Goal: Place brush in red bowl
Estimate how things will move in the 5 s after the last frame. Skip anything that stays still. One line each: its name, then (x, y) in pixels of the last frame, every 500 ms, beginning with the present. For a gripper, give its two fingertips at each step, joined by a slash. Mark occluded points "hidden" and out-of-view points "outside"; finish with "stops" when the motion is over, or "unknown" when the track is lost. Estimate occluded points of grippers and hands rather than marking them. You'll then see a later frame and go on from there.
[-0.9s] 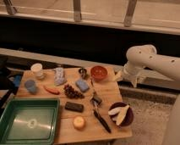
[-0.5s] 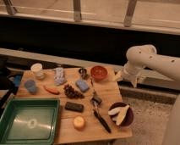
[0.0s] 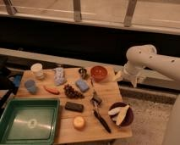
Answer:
robot's right gripper: (115, 81)/(134, 86) (115, 81)/(134, 86) (115, 81)/(134, 86) (113, 80)/(133, 82) (107, 82)/(127, 81) (97, 98)/(116, 94) (97, 99)/(115, 95) (89, 104)/(107, 99) (88, 109)/(105, 104) (92, 116)/(108, 112) (98, 114)/(106, 113)

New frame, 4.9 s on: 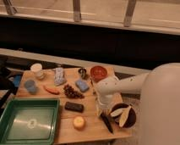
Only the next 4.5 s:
black-handled brush: (104, 115) (101, 110) (102, 98) (101, 89) (101, 80) (101, 77) (101, 80) (101, 80) (99, 79) (98, 84)
robot's right gripper: (98, 115)/(108, 114) (99, 109)/(100, 109) (100, 97)/(102, 97) (105, 79)/(106, 79) (101, 72)/(102, 71) (99, 76)/(100, 76) (100, 79)/(101, 78) (95, 79)/(104, 78) (92, 75)/(106, 73) (92, 74)/(106, 71)

